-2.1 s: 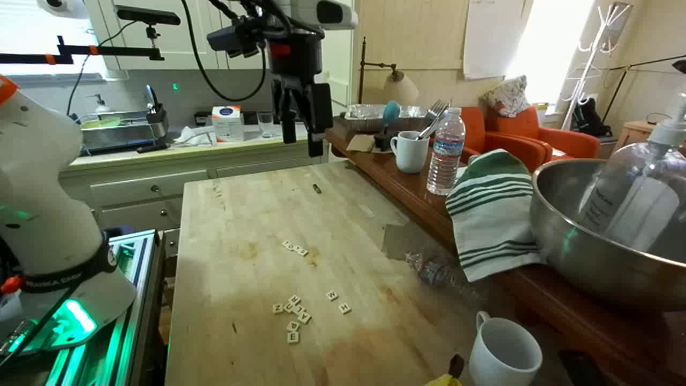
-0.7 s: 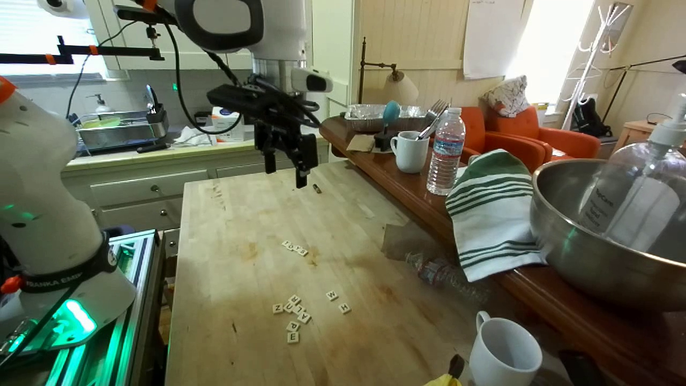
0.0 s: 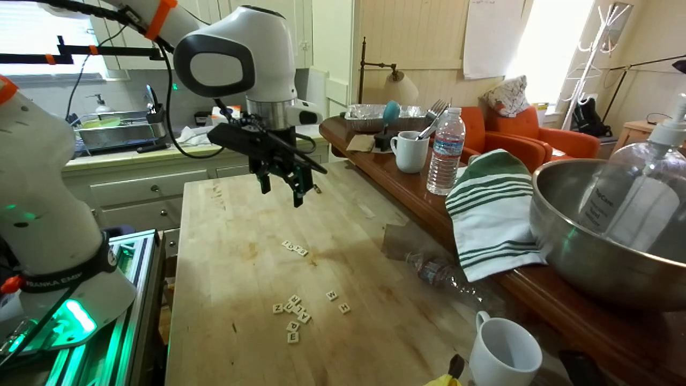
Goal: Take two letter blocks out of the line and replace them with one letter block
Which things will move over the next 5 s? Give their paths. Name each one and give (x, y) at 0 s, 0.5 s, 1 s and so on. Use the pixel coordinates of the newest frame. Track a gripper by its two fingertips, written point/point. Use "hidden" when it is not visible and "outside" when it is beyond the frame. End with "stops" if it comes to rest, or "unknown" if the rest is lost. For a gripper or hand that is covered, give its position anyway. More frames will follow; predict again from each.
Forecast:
gripper: (298, 206)/(268, 194) (299, 213)/(270, 200) (300, 237)/(278, 226) (293, 243)/(288, 240) (293, 245)/(293, 245) (297, 244)/(297, 244) (301, 244)/(301, 244) (302, 246)/(302, 246) (304, 249)/(304, 249) (314, 254)/(313, 254) (313, 257)/(312, 256)

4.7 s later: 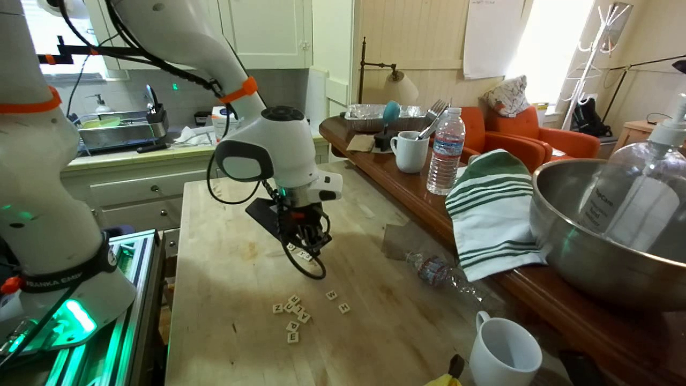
cream letter tile: (299, 252) (299, 252) (299, 252) (299, 252) (299, 252) (301, 256) (304, 270) (308, 274) stops
gripper: (316, 255)/(315, 255) (312, 256)/(312, 256) (313, 251)/(313, 251) (307, 248)/(306, 248) (300, 251)/(299, 251) (299, 254)/(299, 254) (303, 268)/(303, 268) (311, 277)/(311, 277) (317, 265)/(317, 265) (320, 268)/(320, 268) (309, 285)/(309, 285)

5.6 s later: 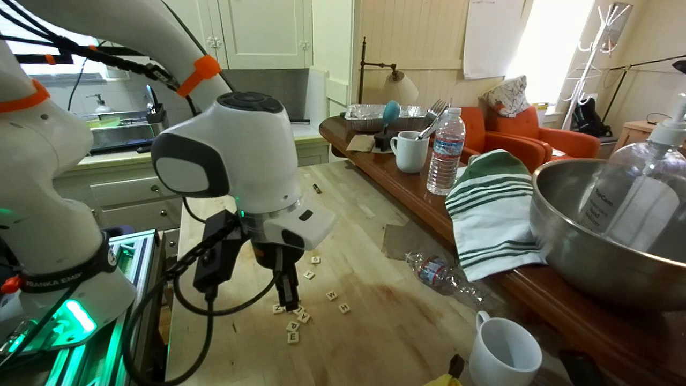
cream letter tile: (293, 337) (293, 337) (293, 337) (293, 337) (293, 338) (286, 339) (278, 333) (271, 325) (268, 316) (268, 303) (271, 288)
gripper: (292, 308)/(292, 308) (285, 322)/(285, 322) (288, 335)/(288, 335) (288, 340)/(288, 340) (288, 341)/(288, 340) (282, 344)/(281, 343) (273, 337)/(273, 337) (265, 327)/(265, 326) (263, 318)/(263, 318) (264, 304)/(264, 303) (269, 287)/(269, 287)

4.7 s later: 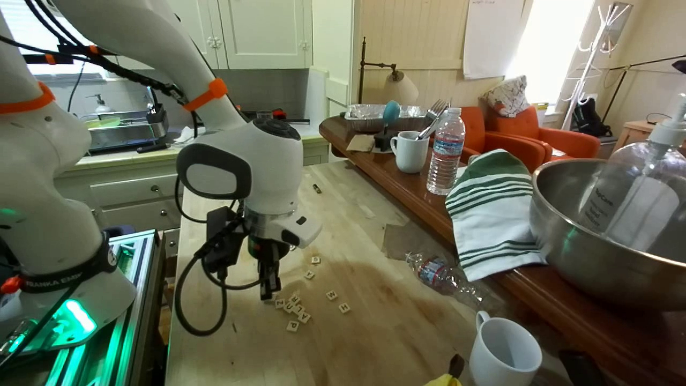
cream letter tile: (269, 299) (273, 283) (277, 273) (281, 264) (285, 258) (289, 257) stops
gripper: (266, 298)/(266, 298) (270, 282)/(270, 282) (273, 272)/(273, 271) (278, 264)/(278, 264) (282, 258)/(282, 257) (289, 255)/(288, 255) stops

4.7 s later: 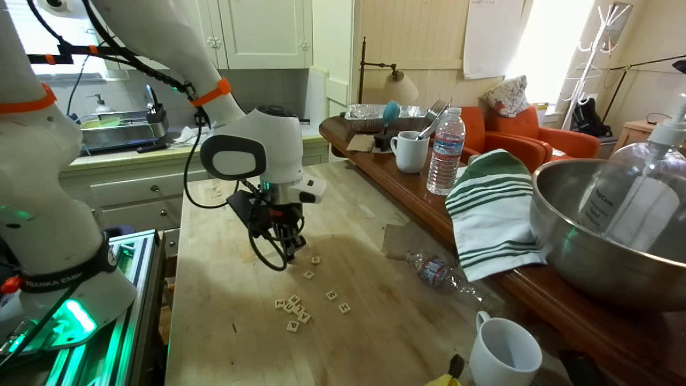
gripper: (290, 259)/(289, 259) (291, 257)/(291, 257) (293, 255)/(293, 255) (294, 254)/(294, 253) (294, 253)/(294, 253) (294, 253)/(294, 252) (294, 252)/(294, 252) (294, 251)/(294, 250) (295, 248)/(295, 248) (298, 242)/(298, 242) (300, 236)/(300, 236)

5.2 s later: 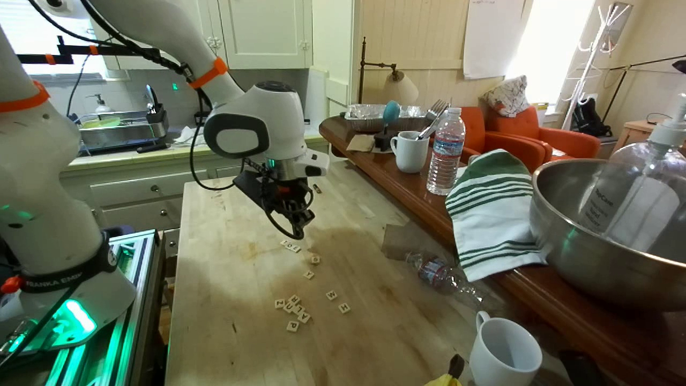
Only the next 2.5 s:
gripper: (299, 235)/(299, 235) (294, 233)/(287, 228) (299, 229)/(278, 217) (297, 226)/(272, 213) stops

